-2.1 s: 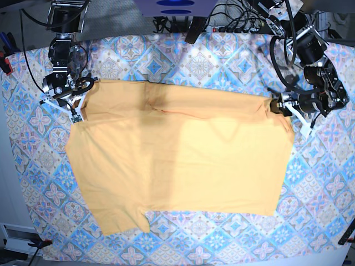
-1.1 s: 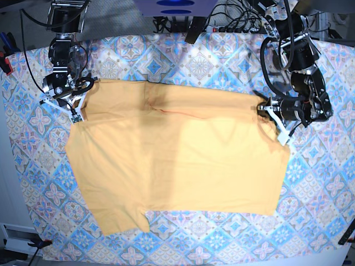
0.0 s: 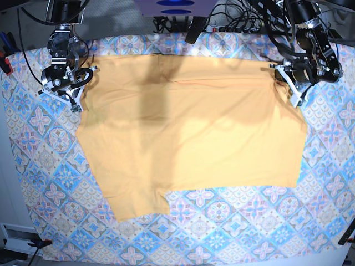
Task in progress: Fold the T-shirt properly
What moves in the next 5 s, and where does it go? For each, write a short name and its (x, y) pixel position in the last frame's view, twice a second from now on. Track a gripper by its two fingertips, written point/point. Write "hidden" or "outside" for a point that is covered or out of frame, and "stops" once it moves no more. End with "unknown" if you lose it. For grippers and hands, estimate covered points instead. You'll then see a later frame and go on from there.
yellow T-shirt: (187, 127) (193, 120) (195, 118) stops
robot's left gripper: (280, 70)/(279, 69) (285, 58)/(284, 58) (297, 52)/(288, 50) (299, 47)/(288, 45) (318, 57)/(306, 53) (292, 76)/(280, 71) (292, 70)/(280, 65) (296, 47)/(284, 40) (311, 43)/(300, 37) (315, 55)/(304, 53) (310, 65)/(299, 64)
robot's right gripper: (71, 77)/(69, 78) (72, 67)/(70, 68) (74, 68)/(72, 68) (71, 78)/(69, 79) (74, 78)/(72, 79) (85, 79)/(83, 80) stops

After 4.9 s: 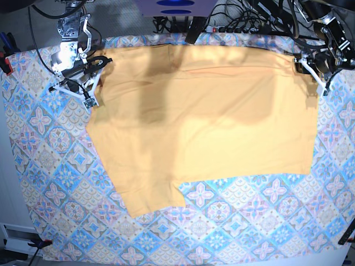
robot's left gripper: (309, 64)/(298, 63) (325, 92)/(313, 89) (335, 109)/(322, 108) (327, 121)/(313, 119) (322, 138)/(307, 136) (311, 147)/(297, 146) (311, 144)/(298, 146) (319, 151)/(307, 154) (327, 153)/(313, 160) (319, 138)/(305, 143) (304, 140)/(293, 143)
robot's right gripper: (85, 79)/(83, 80) (78, 105)/(75, 106) (87, 139)/(68, 147) (115, 152)/(93, 166) (135, 163)/(113, 175) (144, 177)/(122, 180) (127, 179)/(104, 179) (129, 170)/(106, 170) (125, 166)/(103, 166) (125, 164)/(102, 164) (122, 159)/(100, 161)

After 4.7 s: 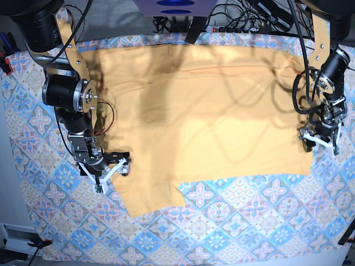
robot's left gripper: (315, 137)/(301, 141) (296, 140)/(289, 141) (293, 140)/(291, 140) (297, 142)/(295, 142) (305, 138)/(303, 138) (306, 135)/(304, 136) (336, 142)/(335, 142) (334, 143)/(328, 145) (315, 168)/(300, 172) (296, 157)/(281, 159) (311, 160)/(296, 163)
robot's right gripper: (122, 163)/(100, 163) (124, 156)/(104, 160) (120, 157)/(115, 158) (118, 157)/(116, 157) (118, 158)/(116, 158) (105, 150)/(103, 150) (97, 152)/(95, 153) (94, 150)/(92, 150) (95, 147)/(93, 147) (92, 146)/(90, 147) (92, 142)/(90, 142)

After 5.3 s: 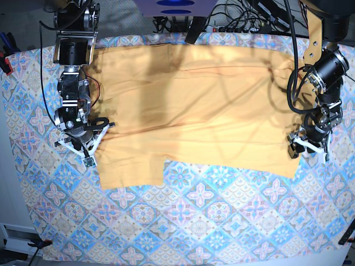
yellow T-shirt: (196, 110) (195, 110) (194, 108) (196, 103) (198, 101) (199, 96) (200, 90) (199, 88) (197, 83) (196, 79) (196, 78)
robot's left gripper: (304, 146)/(289, 150) (277, 151)/(266, 151) (276, 146)/(275, 146) (295, 138)/(294, 138) (307, 144)/(307, 144) (312, 128)/(311, 128) (318, 116)/(318, 116) (318, 120)/(318, 119) (316, 101)/(315, 101) (314, 86)/(313, 86) (314, 84)/(313, 83)
robot's right gripper: (91, 141)/(89, 141) (91, 136)/(89, 137) (88, 137)/(86, 137) (90, 144)/(88, 145) (92, 135)/(90, 136) (92, 122)/(90, 123) (94, 111)/(92, 112) (84, 105)/(82, 106) (86, 84)/(84, 85) (86, 80)/(83, 81) (85, 66)/(83, 67)

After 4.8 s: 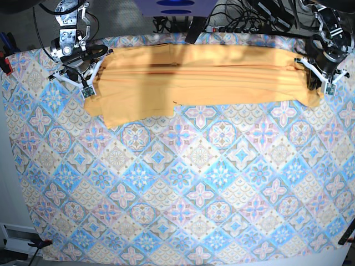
yellow T-shirt: (196, 78) (196, 77) (199, 76) (205, 75) stops
robot's left gripper: (314, 83)/(313, 83) (318, 80)/(311, 79) (327, 75)/(319, 74) (326, 71)/(312, 67) (330, 76)/(315, 74) (331, 90)/(319, 90) (349, 72)/(330, 76) (346, 85)/(327, 85) (354, 69)/(336, 66) (351, 62)/(335, 61) (337, 60)/(323, 60)
robot's right gripper: (83, 71)/(81, 71) (89, 65)/(79, 68) (90, 64)/(78, 69) (90, 64)/(77, 69) (91, 67)/(78, 72) (95, 83)/(82, 88) (118, 79)/(104, 87) (113, 81)/(96, 89) (126, 81)/(110, 91) stops

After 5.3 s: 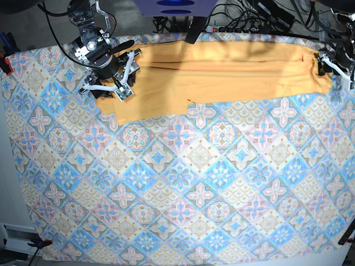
yellow T-shirt: (205, 75) (205, 75) (203, 75) (196, 76) (192, 77) (183, 78) (173, 78) stops
robot's left gripper: (329, 67)/(314, 66) (317, 69)/(315, 69) (316, 68)/(315, 68) (302, 68)/(300, 67) (299, 79)/(298, 78) (269, 91)/(268, 90) (224, 80)/(223, 78) (216, 77)/(210, 69) (198, 80)/(192, 71) (217, 95)/(214, 91) (218, 68)/(215, 65)

